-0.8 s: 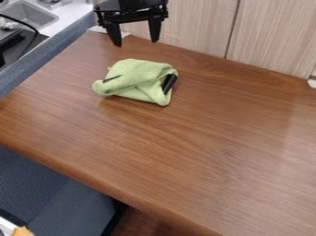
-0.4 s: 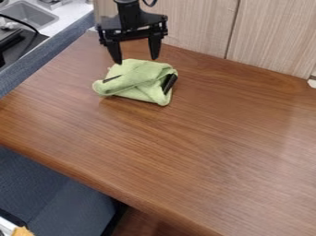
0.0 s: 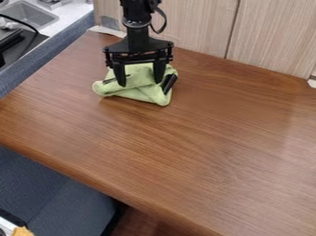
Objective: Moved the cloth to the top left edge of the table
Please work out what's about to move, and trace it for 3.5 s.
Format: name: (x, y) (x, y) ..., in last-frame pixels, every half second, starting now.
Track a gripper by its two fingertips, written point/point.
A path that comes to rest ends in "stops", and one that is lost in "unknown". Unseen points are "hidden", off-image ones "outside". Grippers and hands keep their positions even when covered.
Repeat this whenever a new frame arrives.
light green cloth with black tape: (139, 82) (138, 82) (136, 71) (135, 60) stops
black robot gripper: (123, 86)/(158, 83) (131, 86)/(148, 85) (132, 60)/(144, 59) (133, 33)/(140, 33) (132, 41)/(141, 40) (128, 55)/(144, 53) (122, 45)/(149, 42) (113, 35)/(145, 30)

